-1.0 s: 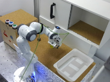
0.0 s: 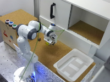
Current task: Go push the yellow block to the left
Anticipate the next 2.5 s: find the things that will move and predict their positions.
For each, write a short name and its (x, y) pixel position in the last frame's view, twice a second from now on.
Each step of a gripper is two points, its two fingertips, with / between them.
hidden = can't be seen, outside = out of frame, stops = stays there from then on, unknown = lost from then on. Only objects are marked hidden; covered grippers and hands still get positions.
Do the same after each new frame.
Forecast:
gripper: (50, 42)/(50, 42) (49, 42)/(49, 42) (49, 38)/(49, 38) (46, 35)/(46, 35) (47, 36)/(42, 34) (47, 36)/(42, 33)

